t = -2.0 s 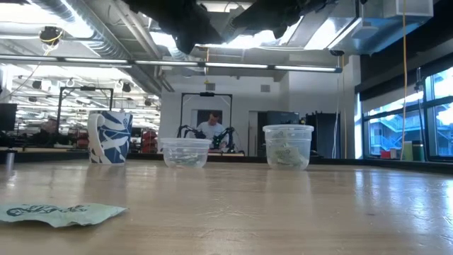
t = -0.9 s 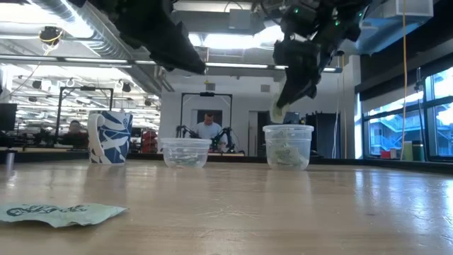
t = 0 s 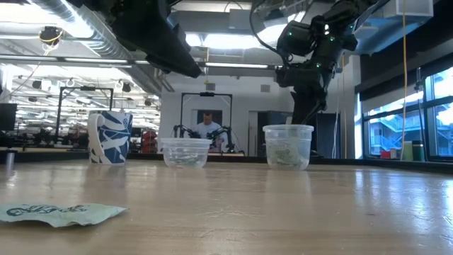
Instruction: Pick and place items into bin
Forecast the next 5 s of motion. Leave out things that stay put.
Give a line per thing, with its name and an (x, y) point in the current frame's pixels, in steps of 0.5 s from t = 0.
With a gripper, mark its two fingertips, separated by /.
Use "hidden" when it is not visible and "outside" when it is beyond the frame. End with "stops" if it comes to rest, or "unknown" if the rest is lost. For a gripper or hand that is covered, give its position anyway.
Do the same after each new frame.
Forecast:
pale green tea packet: (287, 133) (296, 136) (296, 136) (296, 136) (296, 137) (294, 139) stops
pale green tea packet: (58, 214) (58, 214) (58, 214) (55, 213) (67, 200) (130, 144) (190, 89) (226, 47) (220, 45) (221, 40) (222, 34)
robot's left gripper: (197, 74)/(192, 67) (158, 63)/(144, 49) (88, 97)/(53, 85) (50, 209)/(2, 218) (24, 222)/(17, 223) (44, 158)/(44, 158) (181, 97)/(181, 97) (214, 47)/(214, 47) (210, 45)/(210, 45) (209, 43)/(209, 44) (213, 35)/(213, 35)
robot's right gripper: (293, 129)/(293, 129) (291, 128)/(293, 130) (286, 125)/(288, 127) (285, 125)/(288, 127) (285, 125)/(288, 127) (276, 107)/(278, 110) (269, 73)/(268, 78) (247, 56)/(246, 61) (238, 41)/(238, 47) (233, 32)/(233, 40) (227, 32)/(227, 38)

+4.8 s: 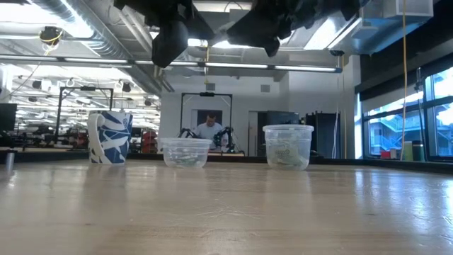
pale green tea packet: (222, 34) (222, 34) (249, 55) (270, 79) (281, 109) (289, 131) (292, 140) (292, 145) stops
robot's left gripper: (213, 35)/(213, 35) (213, 35)/(213, 35) (209, 29)/(213, 36) (218, 28)/(215, 22) outside (204, 19)/(198, 10) (173, 20)/(166, 11) (148, 27)/(142, 19) (132, 45)/(126, 39) (121, 41)/(116, 35) (115, 45)/(111, 40)
robot's right gripper: (228, 34)/(229, 42) (227, 35)/(227, 35) (236, 36)/(236, 37) (280, 85)/(280, 85) (290, 111)/(290, 112) (291, 127)/(291, 127) (296, 130)/(298, 132) (296, 100)/(300, 103) (322, 55)/(323, 62) (342, 59)/(341, 67) (359, 46)/(357, 56)

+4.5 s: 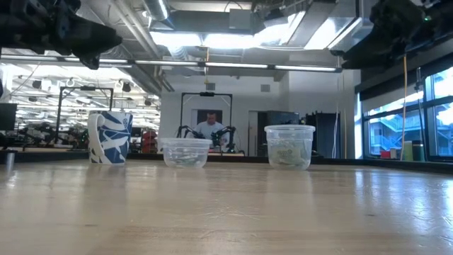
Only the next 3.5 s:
robot's left gripper: (121, 41)/(116, 35) (115, 45)/(111, 40) (116, 50)/(112, 44) (120, 65)/(117, 59) stops
robot's right gripper: (342, 59)/(341, 67) (359, 46)/(357, 56) (353, 57)/(351, 67) (349, 66)/(346, 74) (347, 72)/(345, 80) stops

